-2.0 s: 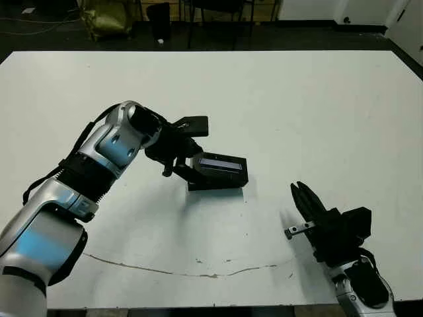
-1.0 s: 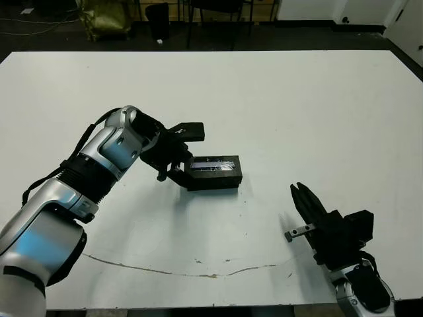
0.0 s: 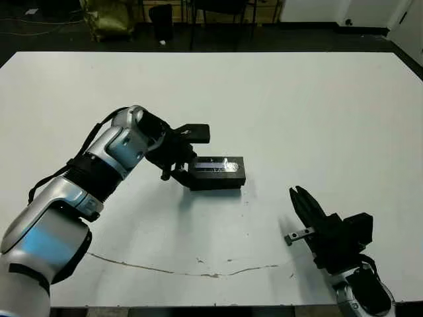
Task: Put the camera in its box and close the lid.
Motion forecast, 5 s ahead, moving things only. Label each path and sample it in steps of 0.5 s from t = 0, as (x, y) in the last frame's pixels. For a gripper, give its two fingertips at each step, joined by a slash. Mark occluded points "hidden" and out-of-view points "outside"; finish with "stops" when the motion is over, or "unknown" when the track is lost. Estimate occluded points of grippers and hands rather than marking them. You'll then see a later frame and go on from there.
black box lid: (217, 172) (226, 171) (223, 171) (216, 170) (214, 168) (215, 167) (218, 167) (220, 166) (220, 170) stops
left gripper: (204, 188)/(207, 167) (214, 188)/(216, 167) (211, 188)/(213, 167) (204, 186)/(206, 166) (202, 184)/(205, 164) (204, 183)/(206, 163) (205, 183)/(208, 163) (205, 182)/(209, 162) (205, 184)/(210, 164) (204, 186)/(209, 166) (204, 187)/(208, 167)
right gripper: (290, 188)/(296, 186) (289, 189)/(295, 187) (288, 189)/(294, 187) (286, 188)/(292, 186) (285, 188)/(291, 186) (283, 189)/(289, 187) (281, 191)/(287, 189) (280, 192)/(286, 190) stops

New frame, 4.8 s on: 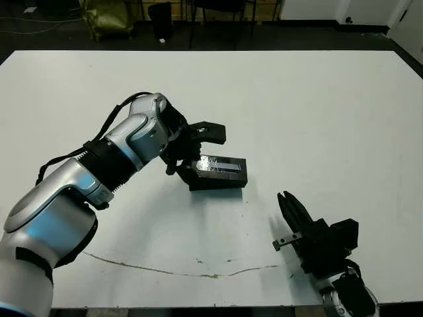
left gripper: (204, 187)/(208, 166) (204, 188)/(208, 167) (204, 188)/(207, 168) (204, 189)/(207, 168) (205, 189)/(207, 169) (205, 190)/(208, 169) (195, 196)/(211, 166) (192, 194)/(207, 165) (172, 182)/(170, 152) (152, 170)/(132, 139) (199, 148)/(187, 136)

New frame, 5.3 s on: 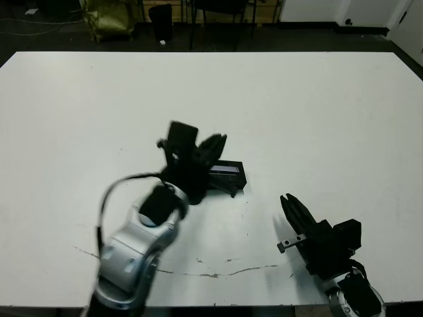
left gripper: (227, 135)/(219, 134) (225, 152)/(218, 152) (215, 154)/(209, 153) (203, 152)/(197, 151) (183, 155)/(177, 154) (157, 160)/(151, 159) (125, 141)/(116, 135) (141, 145)/(131, 114) (173, 171)/(168, 126) (186, 179)/(182, 136) (195, 181)/(188, 140)

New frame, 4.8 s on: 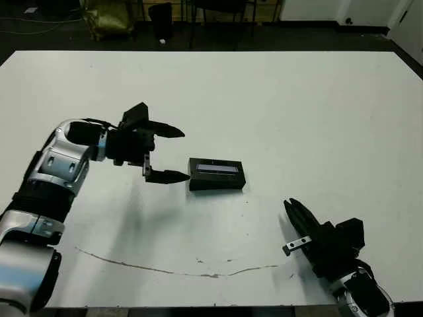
black box lid: (217, 174) (217, 174) (217, 174) (217, 174) (217, 174) (217, 174) (217, 174) (219, 161) (221, 145) (206, 150) (219, 156)
left gripper: (191, 178)/(185, 136) (200, 186)/(194, 145) (202, 186)/(196, 148) (203, 189)/(197, 150) (204, 190)/(198, 151) (204, 188)/(200, 155) (204, 185)/(201, 161) (205, 174)/(201, 153) (208, 162)/(200, 142) (190, 162)/(187, 141) (200, 168)/(199, 146)

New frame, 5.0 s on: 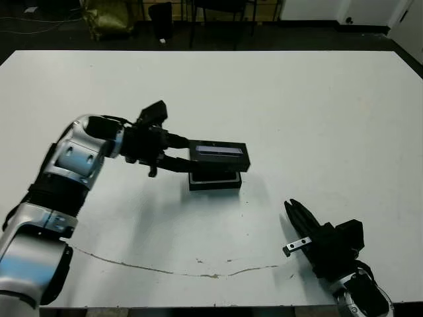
black box lid: (219, 156) (220, 163) (219, 165) (220, 168) (218, 171) (217, 172) (216, 173) stops
left gripper: (200, 168)/(199, 146) (205, 175)/(202, 155) (204, 176)/(201, 157) (203, 179)/(201, 158) (202, 182)/(200, 160) (201, 182)/(199, 160) (199, 184)/(198, 162) (197, 187)/(195, 166) (191, 196)/(190, 167) (176, 206)/(180, 168) (150, 196)/(149, 159)

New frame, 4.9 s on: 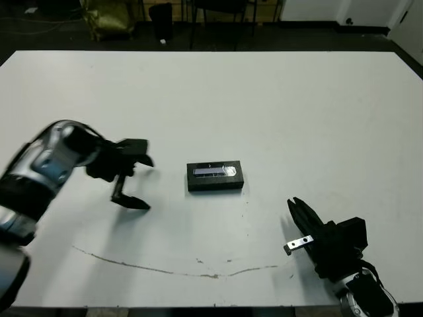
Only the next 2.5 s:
left gripper: (151, 208)/(154, 166) (146, 147)/(131, 129) (200, 139)/(194, 137) (211, 164)/(205, 163) (210, 166)/(204, 165) (213, 176)/(207, 175)

